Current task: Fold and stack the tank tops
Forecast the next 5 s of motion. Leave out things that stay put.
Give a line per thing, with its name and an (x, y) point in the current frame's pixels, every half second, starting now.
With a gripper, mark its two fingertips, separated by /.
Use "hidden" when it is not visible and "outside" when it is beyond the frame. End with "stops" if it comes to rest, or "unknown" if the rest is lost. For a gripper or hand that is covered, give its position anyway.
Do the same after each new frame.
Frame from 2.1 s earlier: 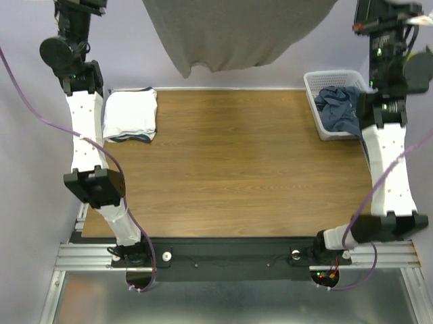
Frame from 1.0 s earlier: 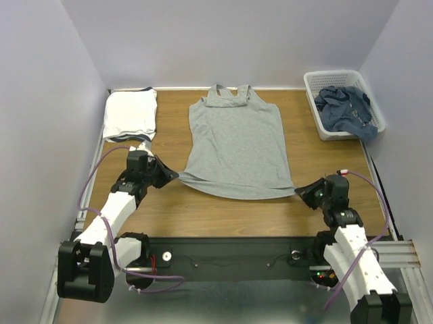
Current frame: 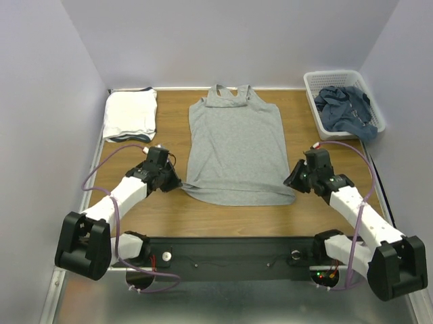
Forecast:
grey tank top: (238, 148) (231, 148) (230, 148) (230, 148) (230, 148) (230, 148) (230, 148) (230, 148) (230, 148) (230, 147) (230, 144)
robot's left gripper: (181, 184)/(181, 184) (164, 174)/(164, 174) (161, 173)/(161, 173) (160, 173)/(160, 173) (160, 172)/(160, 172) (161, 172)/(161, 172) (161, 172)/(161, 172) (162, 171)/(162, 171) (162, 171)/(162, 171) (162, 171)/(162, 171) (167, 172)/(167, 172)
robot's right gripper: (285, 182)/(288, 184) (272, 186)/(276, 186) (261, 189)/(265, 189) (266, 196)/(270, 195) (264, 198)/(269, 197) (267, 197)/(270, 196) (266, 193)/(268, 193) (265, 194)/(269, 194) (266, 195)/(268, 195) (267, 190)/(267, 190) (285, 174)/(285, 174)

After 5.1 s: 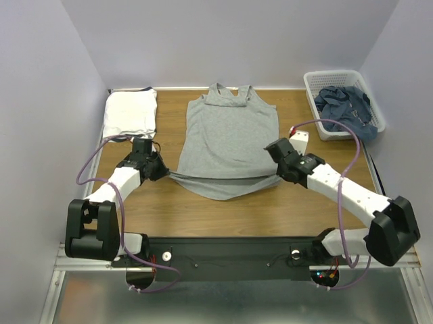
grey tank top: (230, 144) (239, 140) (243, 140) (243, 140) (243, 140) (243, 140) (243, 140) (243, 140) (243, 139) (242, 138) (239, 142)
robot's left gripper: (169, 173)/(169, 173) (187, 172)/(192, 171) (205, 186)/(208, 186) (214, 186)/(219, 184) (216, 183)/(221, 180) (218, 179)/(221, 177) (217, 175)/(220, 174) (218, 177)/(221, 176) (220, 171)/(220, 171) (206, 162)/(206, 162) (199, 191)/(199, 191)
robot's right gripper: (288, 169)/(288, 169) (308, 149)/(308, 149) (311, 150)/(311, 150) (307, 149)/(307, 149) (307, 148)/(307, 148) (306, 151)/(306, 151) (306, 150)/(306, 150) (305, 151)/(305, 151) (305, 151)/(305, 151) (306, 154)/(306, 154) (307, 158)/(307, 158)

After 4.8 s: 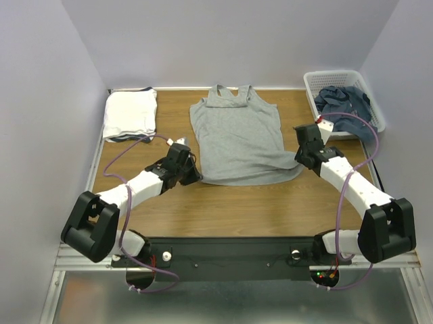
grey tank top: (240, 139) (237, 145) (237, 142) (238, 141) (241, 149) (242, 149) (243, 149) (239, 137) (236, 125) (235, 120) (232, 120)
robot's left gripper: (201, 178)/(201, 178) (197, 198)/(197, 198) (195, 193)/(195, 193) (190, 168)/(190, 168) (201, 210)/(209, 210) (206, 204)/(213, 202) (210, 203)/(219, 201) (198, 174)/(209, 169) (187, 112)/(187, 112) (186, 132)/(193, 127) (184, 133)/(190, 129)
robot's right gripper: (307, 157)/(307, 157) (308, 156)/(308, 156) (310, 151)/(310, 151) (314, 152)/(314, 152) (317, 151)/(317, 151) (315, 152)/(315, 152) (313, 153)/(313, 153) (313, 153)/(313, 153) (305, 143)/(305, 143) (298, 167)/(298, 167) (299, 134)/(299, 134)

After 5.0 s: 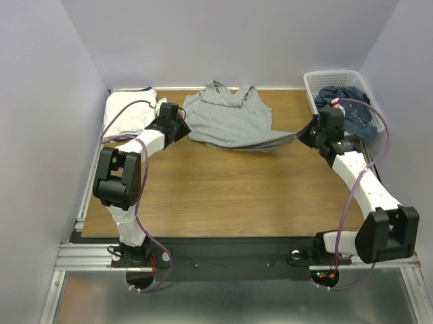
grey tank top: (231, 119) (247, 126) (251, 123) (229, 110) (218, 109) (230, 125) (230, 132) (228, 137) (227, 142) stops
robot's left gripper: (184, 134)/(190, 129) (201, 133)/(208, 129) (208, 117)/(208, 117) (169, 48)/(169, 48) (167, 58)/(167, 58) (188, 101)/(188, 101) (180, 92)/(180, 92) (156, 86)/(156, 86) (186, 113)/(186, 113) (172, 101)/(182, 95) (204, 163)/(215, 159)
robot's right gripper: (300, 134)/(300, 134) (303, 100)/(303, 100) (303, 89)/(303, 89) (333, 80)/(333, 80) (338, 83)/(338, 83) (310, 136)/(310, 136) (323, 120)/(323, 120) (341, 113)/(341, 113) (309, 150)/(309, 150) (310, 145)/(310, 145) (310, 146)/(310, 146)

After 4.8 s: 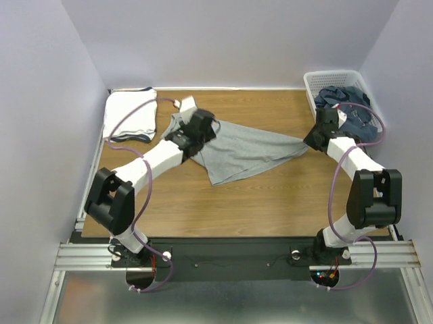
grey tank top: (227, 145) (227, 145) (227, 145) (227, 145) (227, 146) (227, 121) (232, 73) (244, 76) (255, 73) (241, 76) (237, 26)
robot's left gripper: (198, 135)/(208, 130) (207, 174)/(218, 170) (209, 178)/(219, 175) (209, 184)/(218, 181) (209, 173)/(209, 173) (172, 87)/(172, 87) (124, 17)/(124, 17) outside outside outside outside
robot's right gripper: (311, 142)/(311, 142) (311, 145)/(311, 145) (310, 147)/(310, 147) (310, 147)/(310, 147) (309, 149)/(309, 149) (314, 114)/(314, 114) (375, 4)/(375, 4) (398, 2)/(398, 2) outside (339, 3)/(339, 3) outside

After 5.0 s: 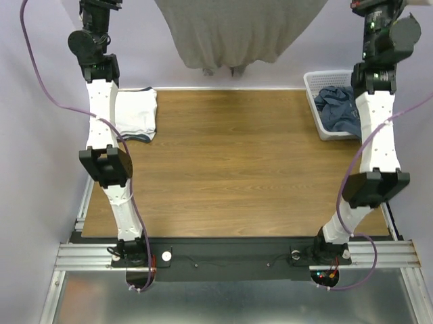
grey tank top: (237, 26) (235, 89) (234, 137) (235, 145) stops
robot's left gripper: outside (168, 93)/(168, 93) (176, 176)/(176, 176) (178, 200)/(178, 200) (178, 196)/(178, 196) (178, 196)/(178, 196) (179, 193)/(179, 193) (179, 190)/(179, 190) (176, 185)/(176, 185) stops
robot's right gripper: outside (316, 109)/(316, 109) (300, 176)/(300, 176) (300, 198)/(300, 198) (305, 185)/(306, 186) (295, 204)/(299, 210) (294, 202)/(299, 208) (297, 202)/(297, 202) (301, 186)/(302, 187) (293, 204)/(297, 209) (290, 202)/(294, 207)

